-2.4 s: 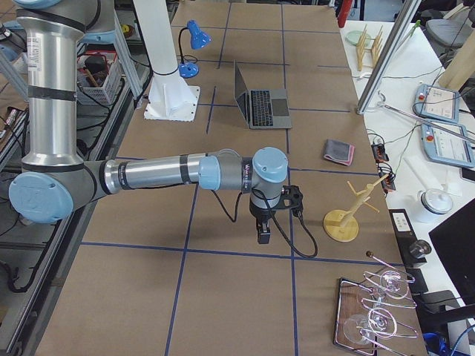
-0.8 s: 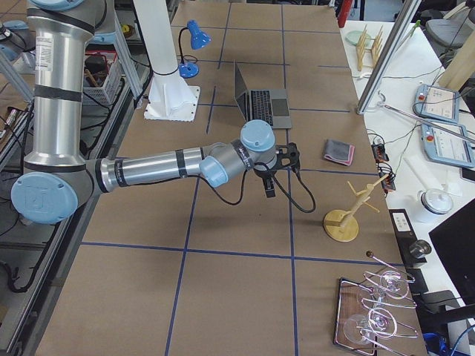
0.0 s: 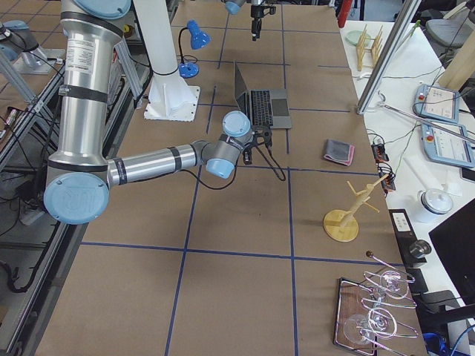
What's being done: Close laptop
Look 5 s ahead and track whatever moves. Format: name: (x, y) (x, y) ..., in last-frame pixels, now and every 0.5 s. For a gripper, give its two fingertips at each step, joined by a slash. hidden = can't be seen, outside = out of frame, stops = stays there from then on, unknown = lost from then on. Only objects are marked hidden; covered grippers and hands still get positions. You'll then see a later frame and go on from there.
right gripper: (249, 164)/(248, 163) (239, 151)/(238, 150) (229, 138)/(228, 137) (219, 125)/(219, 125) (220, 119)/(220, 118) (223, 114)/(223, 113) (227, 107)/(227, 106) (232, 106)/(232, 105) (237, 105)/(237, 104) (247, 104)/(247, 103) (259, 104)/(259, 103)
left gripper: (255, 41)/(255, 40) (246, 48)/(247, 48) (238, 56)/(239, 55) (230, 64)/(231, 63) (228, 63)/(229, 62) (227, 62)/(227, 61) (227, 62)/(228, 61) (234, 62)/(235, 61) (242, 62)/(243, 61) (252, 63)/(253, 62) (261, 64)/(262, 63)

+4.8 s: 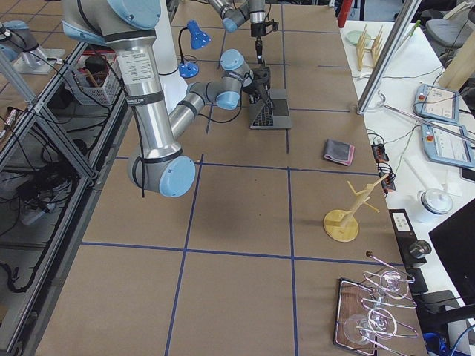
right gripper: (253, 103)/(253, 102) (268, 105)/(268, 104) (274, 110)/(274, 109) (280, 115)/(280, 113) (286, 120)/(286, 119) (294, 138)/(294, 136) (308, 174)/(308, 172) (298, 218)/(297, 216) (285, 237)/(285, 235) (276, 241)/(276, 240) (270, 244)/(270, 243)
left gripper: (259, 64)/(260, 63) (265, 64)/(266, 63) (269, 69)/(269, 68) (272, 75)/(273, 74) (275, 80)/(276, 79) (278, 71)/(279, 70) (279, 36)/(280, 35) outside outside outside outside

